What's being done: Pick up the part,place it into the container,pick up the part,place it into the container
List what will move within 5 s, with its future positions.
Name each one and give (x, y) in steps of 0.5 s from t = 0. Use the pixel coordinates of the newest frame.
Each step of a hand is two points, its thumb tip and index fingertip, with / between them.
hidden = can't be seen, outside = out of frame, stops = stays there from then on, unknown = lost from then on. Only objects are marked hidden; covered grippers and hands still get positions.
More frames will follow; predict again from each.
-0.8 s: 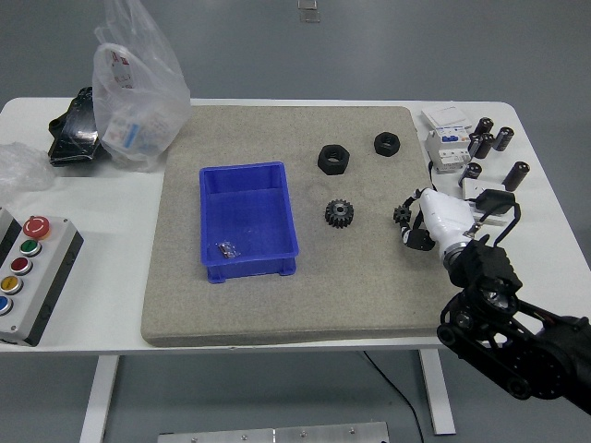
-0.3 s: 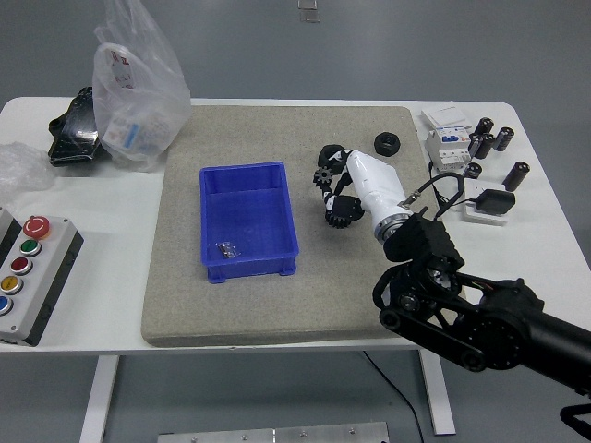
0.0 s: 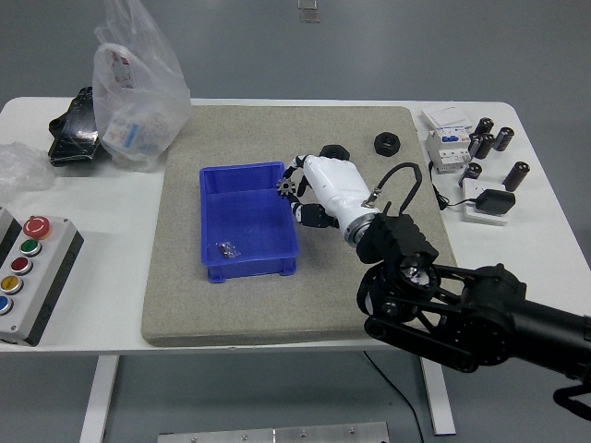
small black gear: (285, 187) (274, 198) (246, 225) (240, 229) (235, 232) (235, 232) (235, 232) (235, 232) (226, 234) (218, 229) (217, 225)
large black gear: hidden hidden hidden hidden (339, 213) (340, 213) (324, 190) (280, 191) (254, 220) (243, 240) (238, 246)
white and black robot hand: (292, 197)/(286, 175) (281, 207)/(273, 186) (279, 200)/(271, 174) (309, 218)/(312, 181) (333, 230)/(345, 187) (335, 225)/(342, 195) (320, 204)/(326, 172) (280, 208)/(281, 171) (261, 218)/(258, 176) (312, 189)/(317, 152) (412, 184)/(410, 151)

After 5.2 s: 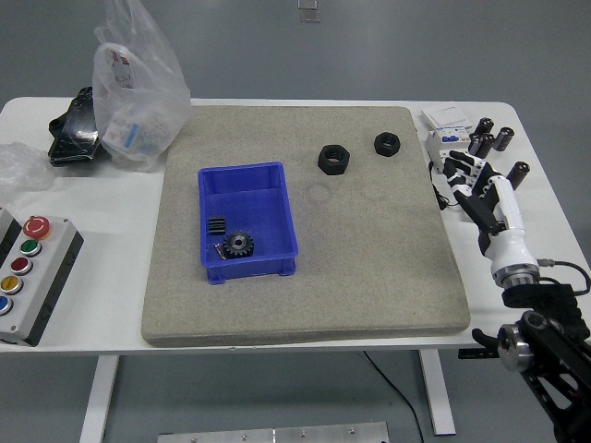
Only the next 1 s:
white and black robot hand: (457, 194)/(445, 160) (511, 213)/(484, 195) (520, 197)/(493, 182)

